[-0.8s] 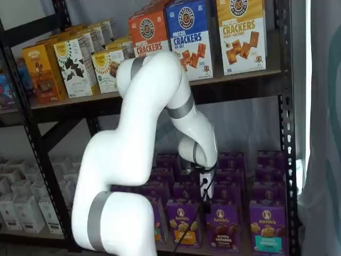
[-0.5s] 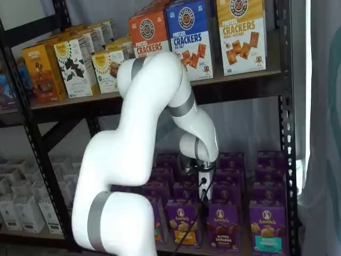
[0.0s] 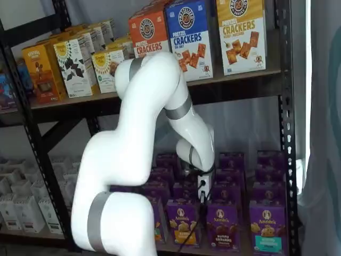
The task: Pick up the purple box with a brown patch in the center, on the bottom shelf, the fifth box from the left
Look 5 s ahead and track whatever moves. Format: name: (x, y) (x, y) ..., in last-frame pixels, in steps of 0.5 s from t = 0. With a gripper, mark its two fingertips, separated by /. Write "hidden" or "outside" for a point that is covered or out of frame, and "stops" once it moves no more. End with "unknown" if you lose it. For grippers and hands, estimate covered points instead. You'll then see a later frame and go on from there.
gripper: (204, 212)/(207, 194) (207, 213)/(210, 195) (210, 213)/(212, 195) (212, 214)/(214, 197) (212, 216)/(214, 199) (213, 216)/(215, 202) (214, 216)/(215, 204) (214, 216)/(215, 204) (214, 215)/(215, 207) (214, 215)/(215, 207) (213, 219)/(214, 210)

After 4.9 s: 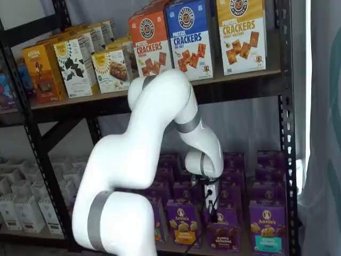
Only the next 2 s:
purple Annie's box with brown patch: (222, 228) (220, 230) (217, 232) (213, 234) (207, 234)
gripper: (213, 218)/(214, 210) (213, 220)/(214, 212) (210, 221)/(211, 213) (205, 223)/(207, 215) (199, 222)/(201, 213)

